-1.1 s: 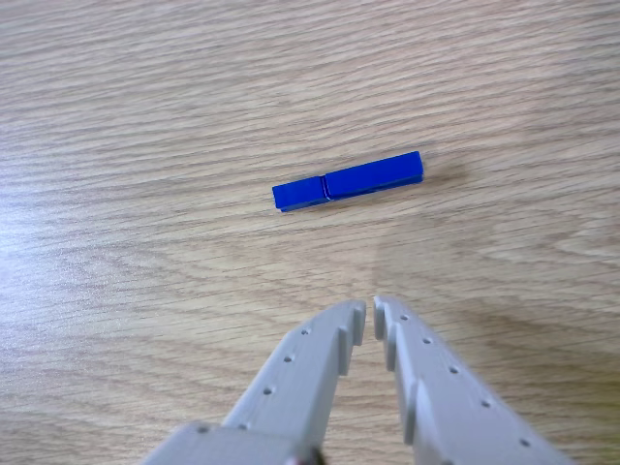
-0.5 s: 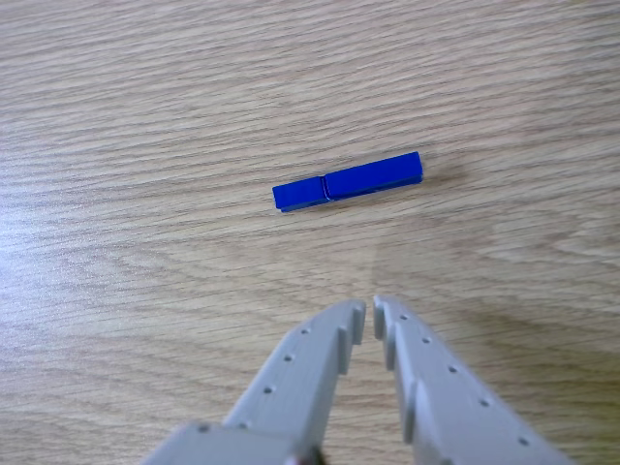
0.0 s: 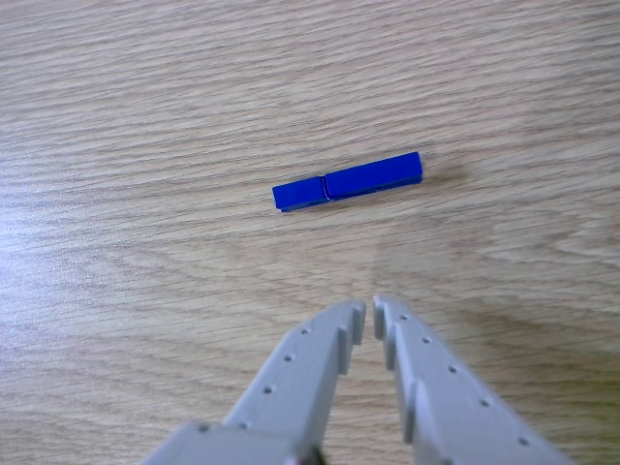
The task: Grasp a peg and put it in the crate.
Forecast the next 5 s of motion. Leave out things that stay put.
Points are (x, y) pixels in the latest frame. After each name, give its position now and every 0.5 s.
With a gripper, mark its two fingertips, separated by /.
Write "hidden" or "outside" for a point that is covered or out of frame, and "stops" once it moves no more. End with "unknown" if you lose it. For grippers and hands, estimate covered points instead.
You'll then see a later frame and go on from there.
blue clothes peg: (348, 182) (348, 182) (348, 182) (348, 182) (348, 182) (348, 182) (330, 91) (402, 262) (397, 309) (339, 299) (332, 281)
gripper: (362, 303)/(377, 297) (362, 303)/(377, 297) (362, 303)/(377, 297) (362, 303)/(377, 297) (362, 303)/(377, 297) (362, 303)/(377, 297) (361, 302)/(376, 297) (362, 304)/(378, 299) (314, 299)/(378, 298) (254, 294)/(377, 297) (272, 295)/(378, 298)

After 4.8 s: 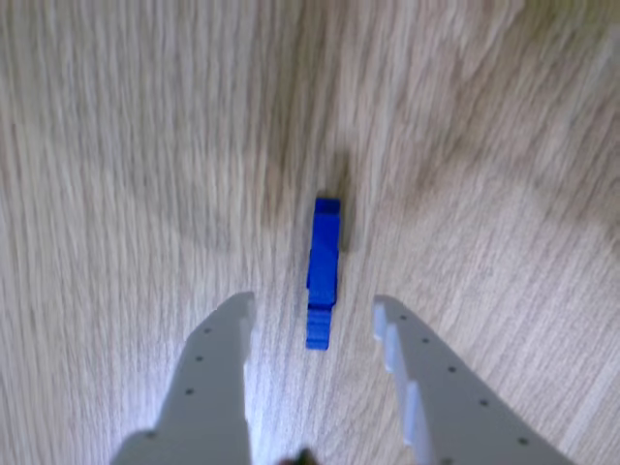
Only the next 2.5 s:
blue clothes peg: (323, 273) (345, 294) (358, 306) stops
gripper: (251, 294)/(377, 297) (305, 297)/(379, 298) (337, 298)/(379, 298) stops

